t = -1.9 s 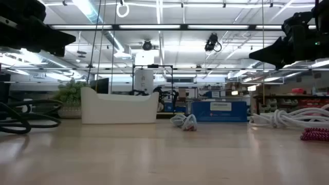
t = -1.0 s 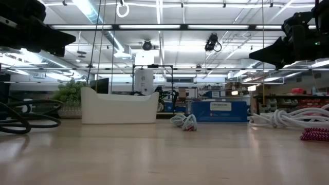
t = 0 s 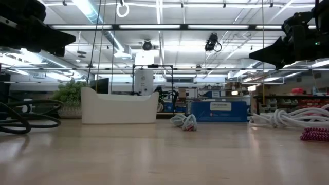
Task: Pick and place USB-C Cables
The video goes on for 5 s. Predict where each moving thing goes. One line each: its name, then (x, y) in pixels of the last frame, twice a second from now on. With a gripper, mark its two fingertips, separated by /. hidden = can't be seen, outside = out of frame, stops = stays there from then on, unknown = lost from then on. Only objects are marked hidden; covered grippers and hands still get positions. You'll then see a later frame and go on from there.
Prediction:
robot's right gripper: (249, 57)/(249, 57) (249, 57)/(249, 57) (249, 57)/(249, 57) (249, 55)/(249, 56) (248, 33)/(248, 34) (224, 24)/(224, 25) (216, 14)/(216, 16) (212, 35)/(212, 35) (188, 49)/(188, 49) (183, 77)/(186, 82) (186, 95)/(194, 102)

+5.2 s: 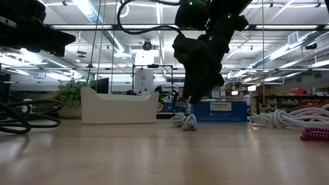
small coiled white cable: (184, 122) (187, 122) (197, 122) (198, 118) (188, 110) (161, 61) (133, 12) (134, 31) (135, 50) (136, 69) (138, 80)
robot's right gripper: (185, 99)/(192, 104) (172, 111)/(179, 113) (178, 118)/(184, 118) (187, 126)/(188, 126) (174, 113)/(175, 113) (138, 63)/(138, 63) (123, 8)/(123, 9) (121, 10)/(122, 11) (112, 49)/(113, 50) (127, 70)/(128, 71) (129, 84)/(131, 85)

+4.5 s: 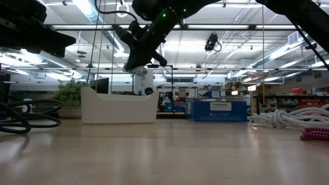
small coiled white cable: (136, 69) (138, 80) (140, 90) (142, 96) hidden hidden hidden hidden hidden hidden hidden
robot's left gripper: (75, 42)/(74, 41) (75, 42)/(74, 41) (75, 42)/(74, 41) (75, 41)/(74, 41) (75, 42)/(74, 41) (75, 41)/(74, 41) (75, 41)/(74, 41) (76, 42)/(75, 41) (78, 42)/(77, 42) (79, 22)/(78, 21) (79, 23)/(78, 22)
robot's right gripper: (127, 70)/(128, 71) (129, 84)/(131, 85) (132, 93)/(133, 94) (131, 95)/(133, 96) (133, 97)/(138, 100) (127, 84)/(131, 87) (125, 55)/(128, 59) (144, 22)/(146, 27) (186, 25)/(187, 30) (216, 32)/(214, 39) (253, 37)/(250, 46)

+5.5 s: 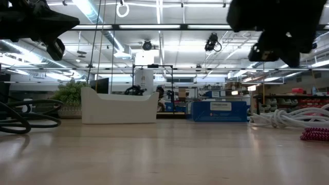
red braided cable: (317, 135) (317, 135) (317, 135) (317, 135) (315, 135) (313, 123) (308, 99) (284, 48) (256, 45) (222, 24) (216, 19)
robot's left gripper: (79, 23)/(78, 22) (80, 24)/(79, 23) (80, 29)/(79, 28) (79, 32)/(79, 31) (79, 31)/(79, 30) (79, 31)/(79, 30) (79, 32)/(79, 31) (82, 34)/(82, 33) (83, 31)/(83, 30) (82, 14)/(82, 13) (79, 8)/(79, 7)
robot's right gripper: (310, 52)/(299, 65) outside/(312, 90) outside/(307, 108) (326, 124)/(301, 124) (315, 148)/(288, 141) (298, 141)/(297, 140) (286, 105)/(286, 105) (243, 62)/(243, 63) (216, 61)/(216, 61) (193, 34)/(193, 34) (193, 29)/(193, 29)

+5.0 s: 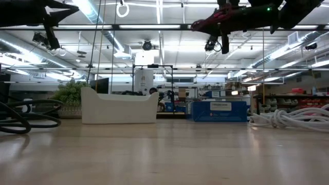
red braided cable: (216, 19) (201, 14) (186, 8) (172, 3) (168, 2) (166, 2) (160, 5) (150, 14) (136, 38) (124, 60) (121, 74)
robot's left gripper: (79, 8)/(79, 7) (98, 2)/(98, 1) (119, 6)/outside (151, 7)/outside (168, 7)/outside (176, 3)/outside outside (160, 26)/(160, 25) (137, 62)/(138, 61) (123, 70)/(124, 70) (115, 93)/(116, 92)
robot's right gripper: (193, 29)/(193, 29) (193, 21)/(193, 21) (174, 7)/(174, 7) (155, 1)/(155, 1) outside outside outside/(154, 1) outside/(176, 3) outside outside outside

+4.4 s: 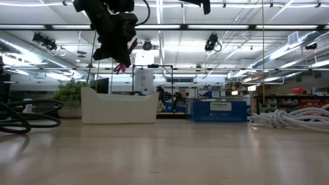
red braided cable: (125, 58) (122, 72) (119, 86) hidden hidden hidden hidden hidden hidden hidden hidden
coiled black cable: (27, 117) (27, 117) (27, 117) (27, 117) (27, 117) (27, 117) (27, 117) (27, 117) (27, 117) (26, 116) (26, 106)
robot's left gripper: (127, 66)/(128, 66) (116, 89)/(116, 88) (109, 102)/(109, 102) (110, 101)/(111, 101) (120, 67)/(123, 62) (82, 34)/(85, 21) (14, 19)/(19, 4) outside/(1, 21) outside outside outside
robot's right gripper: outside outside outside outside outside outside outside outside/(188, 4) (188, 6)/(190, 11) (187, 1)/(189, 6) (192, 12)/(193, 15)

